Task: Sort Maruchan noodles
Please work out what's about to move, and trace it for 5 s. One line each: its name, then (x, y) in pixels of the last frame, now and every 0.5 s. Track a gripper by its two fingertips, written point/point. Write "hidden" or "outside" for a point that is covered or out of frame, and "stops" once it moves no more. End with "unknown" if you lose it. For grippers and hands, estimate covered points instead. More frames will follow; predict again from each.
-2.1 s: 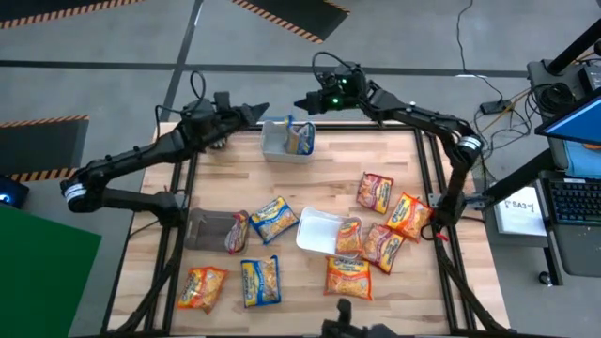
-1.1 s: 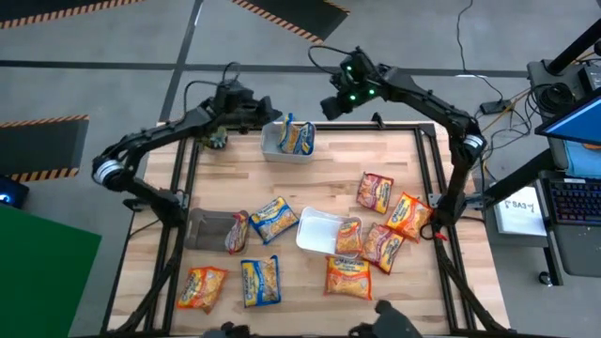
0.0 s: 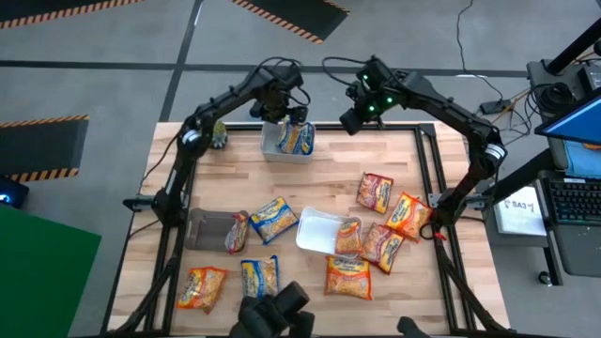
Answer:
red noodle packet: (375, 192) (375, 192) (375, 192) (375, 192) (375, 192) (375, 192) (375, 192) (375, 192) (372, 192) (364, 190) (352, 185)
robot's left gripper: (277, 124)/(292, 126) (279, 124)/(290, 126) (266, 129)/(269, 130) (292, 121)/(293, 125) (294, 114)/(296, 121) (295, 111)/(297, 114) (296, 111)/(298, 114) (295, 120)/(295, 124) (286, 137)/(287, 140) (268, 126)/(270, 129) (267, 115)/(269, 117)
robot's right gripper: (343, 124)/(343, 124) (343, 125)/(343, 125) (343, 125)/(343, 125) (345, 131)/(345, 131) (346, 134)/(346, 134) (360, 146)/(360, 146) (372, 172)/(372, 172) (375, 182)/(383, 181) (383, 194)/(395, 193) (353, 177)/(362, 179) (344, 170)/(351, 172)

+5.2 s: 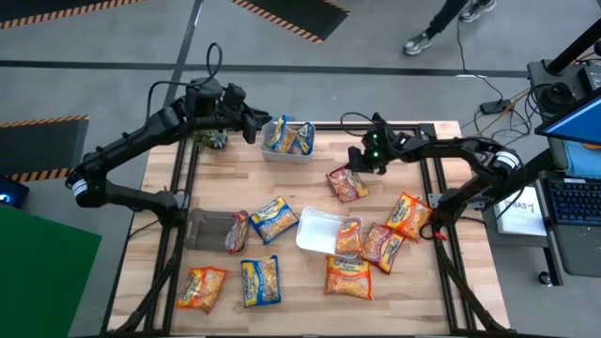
red noodle packet: (347, 183) (342, 182) (336, 180) (331, 176) (328, 168) (318, 142) (315, 130) (315, 130) (315, 131) (315, 132) (304, 134)
robot's left gripper: (268, 115)/(271, 118) (269, 116)/(271, 118) (269, 116)/(272, 118) (270, 117)/(272, 119) (271, 118)/(273, 120) (294, 121)/(298, 125) (299, 116)/(307, 124) (303, 119)/(303, 128) (305, 119)/(306, 125) (314, 124)/(313, 127) (311, 126)/(311, 127)
robot's right gripper: (344, 166)/(350, 168) (350, 172)/(362, 173) (344, 180)/(354, 179) (339, 179)/(343, 179) (331, 163)/(331, 163) (321, 135)/(321, 135) (322, 125)/(322, 125) (322, 125)/(322, 125) (321, 124)/(321, 124) (321, 124)/(321, 124) (324, 123)/(323, 117)

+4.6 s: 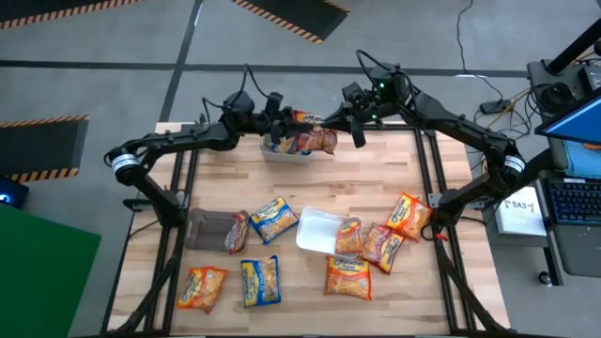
red noodle packet: (315, 132) (302, 134) (283, 144) (266, 158) (240, 182) (216, 208) (215, 220) (214, 226) (211, 229) (206, 230) (200, 231)
robot's left gripper: (314, 125)/(313, 126) (308, 127)/(308, 127) (282, 135)/(282, 135) (274, 152)/(274, 152) (231, 183)/(232, 184) (215, 202)/(217, 203) (222, 215)/(223, 216) (219, 220)/(220, 220) (213, 223)/(215, 223) (208, 223)/(212, 224) (186, 224)/(190, 225)
robot's right gripper: (322, 125)/(321, 124) (326, 119)/(326, 113) (335, 102)/(336, 97) (335, 97)/(338, 91) (335, 97)/(338, 91) (335, 98)/(338, 92) stops

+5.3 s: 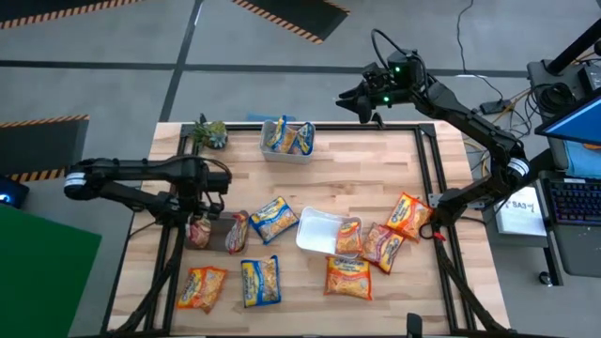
red noodle packet: (199, 231) (201, 230) (204, 230) (212, 230) stops
robot's left gripper: (186, 223)/(190, 224) (194, 218)/(198, 218) (201, 212)/(205, 212) (203, 211)/(207, 212) (243, 185)/(246, 186) (275, 177)/(278, 179) (279, 201)/(280, 203) (276, 211)/(277, 212) stops
robot's right gripper: (336, 103)/(339, 96) (336, 103)/(339, 97) (336, 103)/(339, 97) (336, 103)/(339, 97) (335, 110)/(337, 106) (342, 153)/(343, 149) (351, 174)/(354, 169) (342, 172)/(346, 167) stops

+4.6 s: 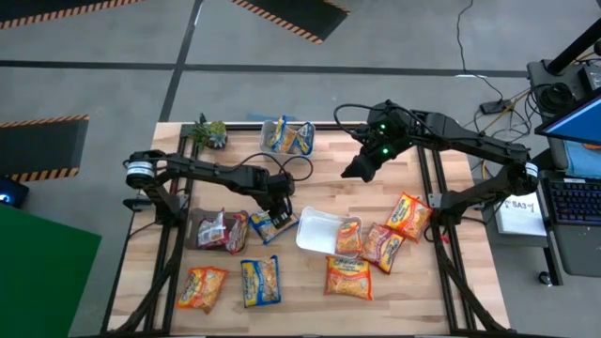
robot's left gripper: (280, 211)/(281, 213) (280, 211)/(281, 213) (280, 211)/(281, 213) (273, 214)/(274, 216) (281, 197)/(283, 199) (275, 205)/(276, 207) (274, 207)/(275, 209) (274, 207)/(275, 209) (277, 208)/(278, 210) (278, 209)/(279, 211) (281, 202)/(282, 204)

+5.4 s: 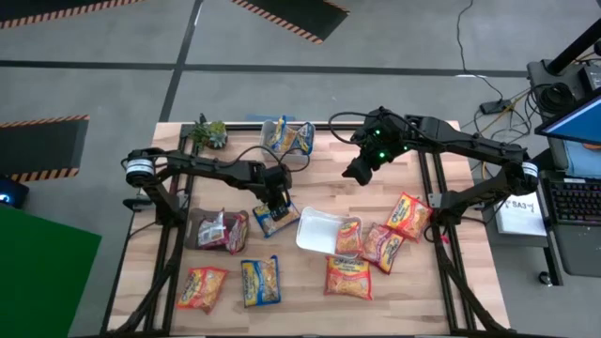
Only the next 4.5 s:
blue noodle packet: (276, 216) (276, 216) (276, 214) (278, 210) (279, 208) (282, 201) (285, 195) stops
robot's left gripper: (281, 202)/(282, 204) (280, 203)/(281, 204) (275, 205)/(276, 207) (281, 183)/(282, 185) (278, 206)/(279, 208) (287, 197)/(287, 199) (283, 186)/(284, 188) (277, 192)/(278, 194) (278, 195)/(279, 196) (269, 194)/(269, 196)
robot's right gripper: (343, 175)/(347, 169) (343, 175)/(347, 169) (343, 175)/(347, 169) (343, 173)/(347, 168) (337, 178)/(342, 172) (334, 180)/(340, 175) (326, 175)/(333, 172) (306, 177)/(316, 173) (299, 178)/(309, 173) (296, 180)/(306, 176)

